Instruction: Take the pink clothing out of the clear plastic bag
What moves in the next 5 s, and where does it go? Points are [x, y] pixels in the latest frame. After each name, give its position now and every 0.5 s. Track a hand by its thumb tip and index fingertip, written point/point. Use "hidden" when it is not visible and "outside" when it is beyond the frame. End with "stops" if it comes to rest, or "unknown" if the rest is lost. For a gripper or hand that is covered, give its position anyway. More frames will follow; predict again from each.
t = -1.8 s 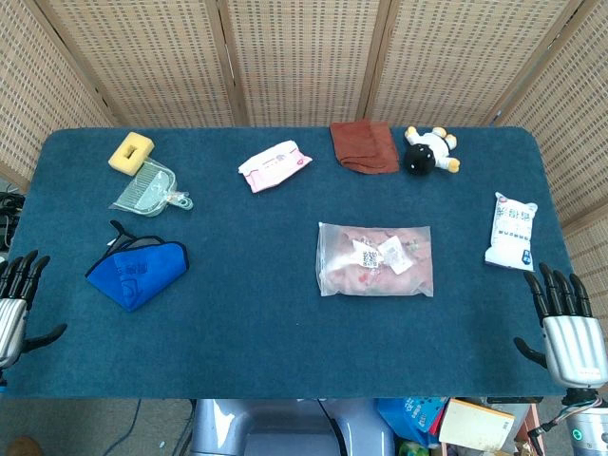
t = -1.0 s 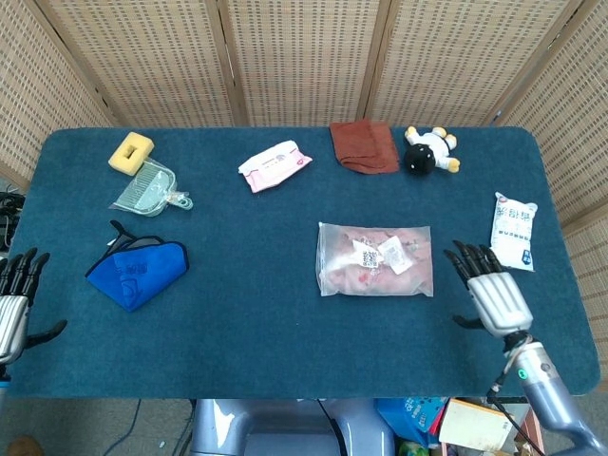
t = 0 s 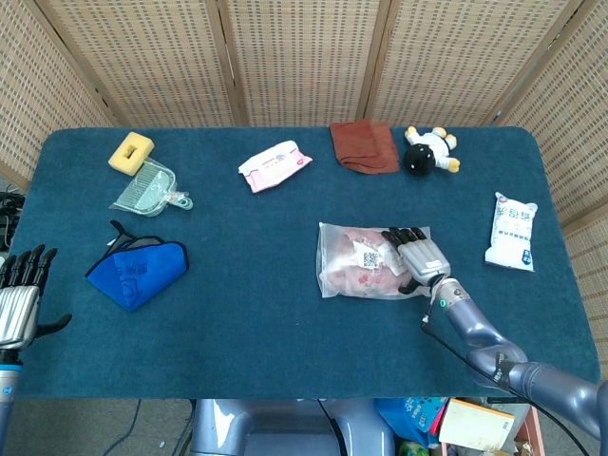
pink floral clothing: [376, 263] [364, 268] [340, 271] [302, 273] [280, 272] [275, 275] [270, 273] [267, 272] [267, 271] [264, 271] [268, 265]
clear plastic bag: [373, 261] [362, 265] [340, 268] [302, 270] [280, 270] [276, 273] [272, 272] [269, 271] [269, 271] [267, 270] [270, 263]
left robot hand: [71, 315]/[56, 249] [78, 312]/[66, 246] [95, 300]/[91, 235] [142, 277]/[152, 218] [208, 275]/[225, 237] [223, 277]/[231, 251] [227, 274]/[235, 250] [230, 271]/[239, 247] [230, 267]/[240, 243] [231, 261]/[238, 239] [238, 252]/[247, 229]
right robot hand: [400, 290]/[382, 233] [389, 286]/[374, 243] [368, 284]/[355, 249] [332, 285]/[318, 248] [312, 285]/[299, 247] [306, 289]/[295, 251] [301, 289]/[291, 250] [297, 289]/[289, 249] [297, 290]/[290, 252] [306, 304]/[291, 249] [357, 301]/[346, 235]

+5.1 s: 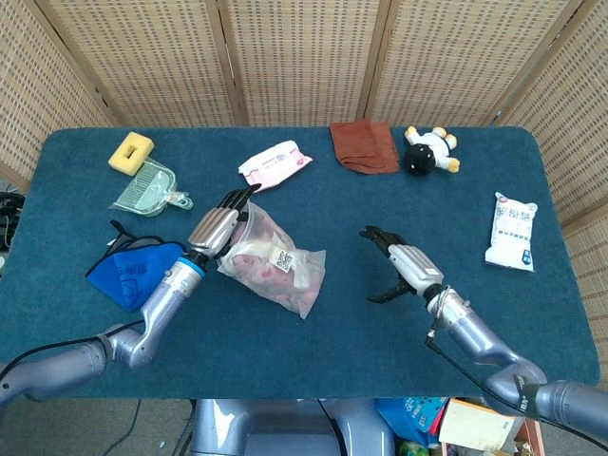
pink floral clothing: [269, 264] [274, 261] [277, 260] [277, 259] [277, 259] [277, 258] stops
clear plastic bag: [272, 261] [277, 258] [281, 257] [282, 256] [282, 256] [282, 255] [283, 254] [284, 255] stops
left robot hand: [239, 250]/[249, 227] [245, 247]/[255, 224] [250, 245]/[260, 222] [250, 245]/[260, 221] [251, 244]/[261, 221] [251, 243]/[261, 220] [252, 244]/[262, 221] [254, 245]/[263, 223] [253, 245]/[264, 223] [252, 244]/[263, 223] [247, 241]/[262, 221]
right robot hand: [369, 299]/[360, 233] [403, 321]/[373, 280] [353, 330]/[341, 325] [324, 317]/[320, 324] [316, 309]/[310, 320] [310, 298]/[303, 309] [306, 297]/[297, 307] [304, 294]/[297, 305] [305, 294]/[298, 305] [305, 294]/[298, 304] [314, 289]/[307, 300]

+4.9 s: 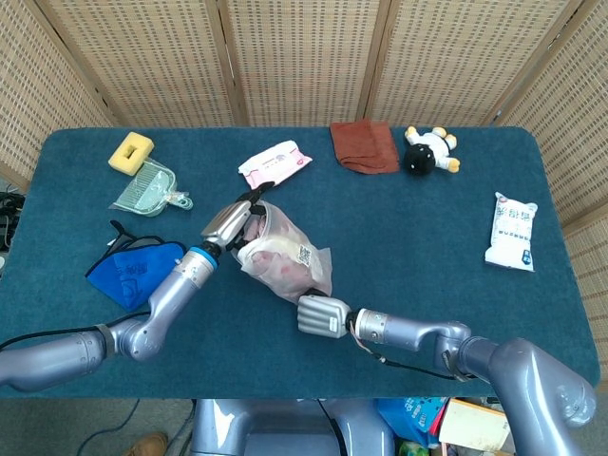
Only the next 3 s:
pink floral clothing: [281, 255] [279, 254] [240, 241] [178, 245] [140, 250] stops
clear plastic bag: [286, 255] [295, 256] [340, 256] [357, 247] [362, 235] [353, 230] [351, 237]
left robot hand: [250, 242]/[264, 221] [234, 237]/[252, 219] [187, 228]/[201, 206] [124, 227]/[135, 204] [76, 229]/[73, 185] [47, 253]/[23, 181] [29, 282]/[0, 217]
right robot hand: [308, 292]/[301, 303] [338, 278]/[332, 287] [388, 264]/[380, 272] [407, 255]/[399, 263] [427, 256]/[409, 251] [457, 276]/[435, 235] [484, 293]/[475, 228]

